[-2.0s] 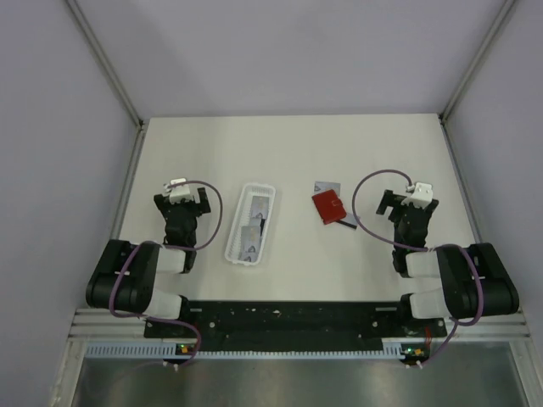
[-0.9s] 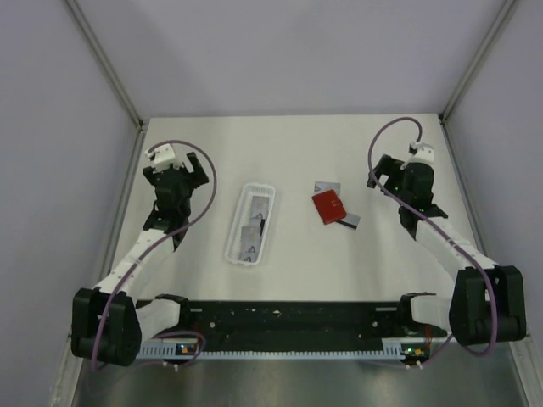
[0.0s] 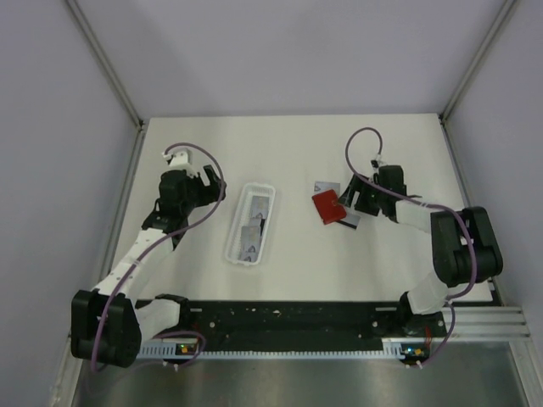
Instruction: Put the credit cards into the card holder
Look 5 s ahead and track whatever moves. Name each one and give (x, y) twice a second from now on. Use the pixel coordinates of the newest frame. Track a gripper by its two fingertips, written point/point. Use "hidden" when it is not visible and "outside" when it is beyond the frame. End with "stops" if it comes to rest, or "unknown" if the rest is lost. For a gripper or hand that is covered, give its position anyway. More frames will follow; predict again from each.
red card holder: (329, 207) (329, 207) (323, 207) (320, 213) (316, 220) (309, 219) (299, 213) (298, 213) (296, 214) (299, 229) (305, 228)
robot's left gripper: (200, 188)/(224, 183) (208, 189)/(232, 186) (216, 190)/(240, 189) (240, 196)/(261, 198) (263, 215)/(282, 216) (276, 219)/(286, 221) (289, 224)/(294, 228) (297, 229)/(298, 229) (292, 230)/(293, 231) (283, 236)/(284, 237) (289, 235)/(291, 235)
robot's right gripper: (338, 202)/(354, 207) (332, 203)/(342, 206) (334, 205)/(334, 205) (328, 209)/(328, 209) (335, 229)/(335, 229) (317, 216)/(317, 216) (311, 213)/(311, 213) (313, 214)/(314, 214) (319, 206)/(331, 207) (317, 212)/(334, 216) (313, 217)/(330, 221)

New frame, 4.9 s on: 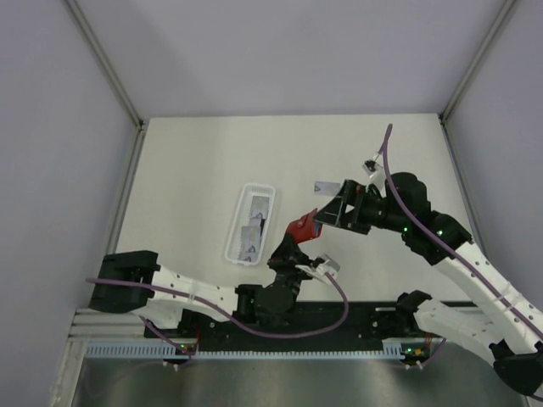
red card holder: (304, 227) (313, 237) (318, 232) (322, 219) (327, 205) (326, 206) (325, 210) (321, 224) (315, 245) (315, 244) (311, 230)
robot's left gripper: (289, 234)/(291, 235) (297, 239)/(298, 240) (268, 221)/(291, 231) (265, 220)/(291, 235) (277, 210)/(290, 218) (307, 217)/(316, 225) (317, 213)/(319, 215) (308, 216)/(308, 217) (304, 245)/(305, 246) (305, 241)/(306, 244) (301, 230)/(305, 239)
robot's right gripper: (313, 217)/(331, 221) (311, 223)/(316, 225) (323, 214)/(323, 214) (338, 202)/(338, 202) (341, 187)/(340, 187) (337, 192)/(336, 192) (335, 197)/(335, 197) (338, 202)/(346, 194) (319, 231)/(325, 218) (318, 231)/(318, 231) (318, 216)/(318, 216)

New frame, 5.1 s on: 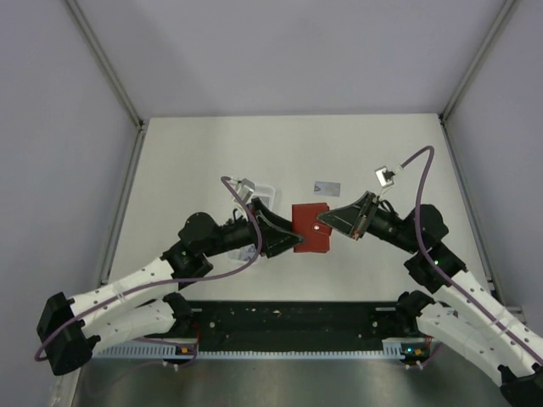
red card holder: (311, 227) (309, 219) (293, 212) (292, 214) (293, 214) (294, 218) (300, 222) (307, 245) (303, 251) stops
robot's left gripper: (301, 229)/(305, 239) (307, 231)/(307, 231) (289, 217)/(290, 217) (287, 219)/(287, 219) (289, 219)/(290, 219) (288, 222)/(289, 222) (296, 228)/(297, 228) (302, 247)/(305, 248) (293, 247)/(302, 249) (268, 230)/(282, 232) (250, 224)/(265, 225)
robot's right gripper: (318, 215)/(318, 215) (318, 209)/(323, 208) (314, 209)/(325, 210) (300, 209)/(310, 211) (295, 213)/(305, 215) (308, 219)/(314, 220) (329, 222)/(338, 223) (331, 223)/(343, 224) (332, 226)/(346, 227) (340, 231)/(355, 233) (354, 221)/(368, 225)

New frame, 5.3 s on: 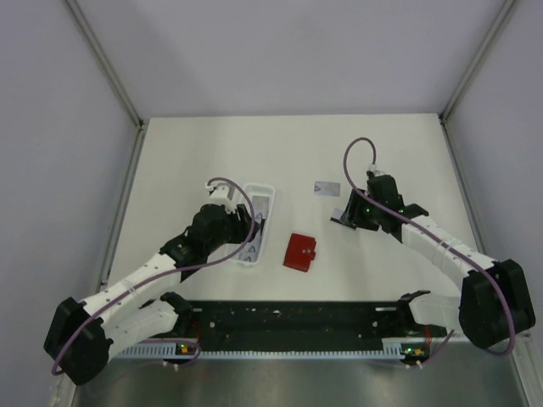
grey card with black stripe: (345, 219) (345, 219) (345, 219) (345, 219) (345, 220) (343, 224) (339, 232) (334, 236) stops
robot's left gripper: (245, 224)/(259, 225) (253, 231)/(261, 232) (253, 231)/(261, 232) (253, 232)/(261, 234) (252, 234)/(261, 235) (252, 238)/(260, 239) (251, 240)/(259, 242) stops
robot's right gripper: (343, 218)/(355, 221) (344, 200)/(354, 202) (345, 210)/(353, 211) (344, 207)/(353, 209) (342, 207)/(350, 208) (334, 216)/(342, 217) (334, 224)/(342, 224) (332, 235)/(341, 235) (333, 233)/(349, 233) (326, 218)/(341, 216) (324, 217)/(336, 215)

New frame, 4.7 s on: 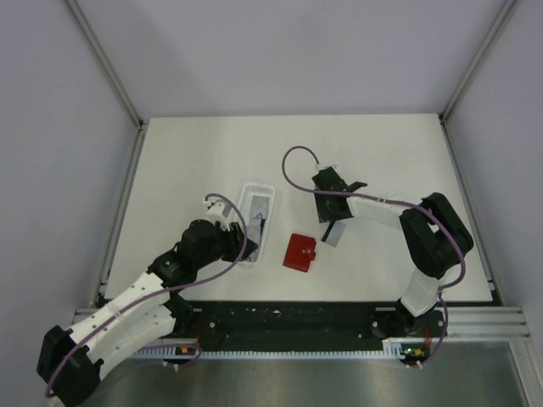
red card holder: (300, 253) (300, 253) (300, 253) (300, 253) (300, 253) (298, 253) (292, 255) (288, 256) (285, 256) stops
grey card with black stripe: (333, 234) (333, 234) (333, 234) (332, 235) (327, 243) (323, 248) (316, 254) (311, 259) (307, 263) stops
robot's left gripper: (248, 243)/(256, 244) (248, 243)/(256, 244) (248, 243)/(256, 244) (248, 243)/(256, 244) (248, 243)/(255, 244) (245, 243)/(253, 244) (241, 239)/(249, 241) (236, 233)/(246, 235) stops
robot's right gripper: (325, 218)/(339, 215) (323, 216)/(335, 214) (329, 218)/(340, 218) (327, 223)/(338, 222) (324, 232)/(334, 232) (319, 239)/(330, 238) (315, 246)/(326, 245) (310, 264)/(320, 262) (324, 274)/(335, 272) (326, 253)/(334, 251) (312, 251)/(317, 250)

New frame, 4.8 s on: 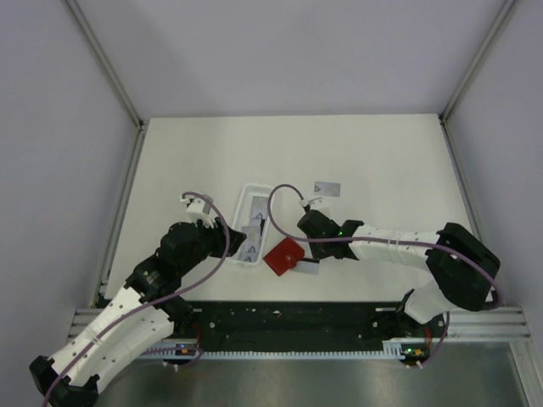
grey card with black stripe: (305, 265) (305, 266) (299, 271) (294, 277) (290, 280) (286, 283) (283, 285) (281, 285) (279, 286) (279, 290) (278, 294)
robot's left gripper: (234, 233)/(245, 234) (234, 233)/(244, 234) (234, 234)/(244, 235) (234, 234)/(244, 235) (236, 238)/(246, 239) (249, 271)/(254, 272) (263, 286)/(263, 286) (268, 287)/(268, 287) (271, 288)/(271, 288) (276, 300)/(276, 300) (266, 300)/(266, 300)
robot's right gripper: (316, 250)/(322, 248) (307, 252)/(312, 250) (298, 259)/(301, 257) (292, 271)/(295, 269) (291, 282)/(295, 280) (293, 281)/(297, 279) (290, 284)/(292, 283) (287, 286)/(289, 285) (287, 287)/(289, 286) (286, 292)/(288, 292) (293, 297)/(295, 296)

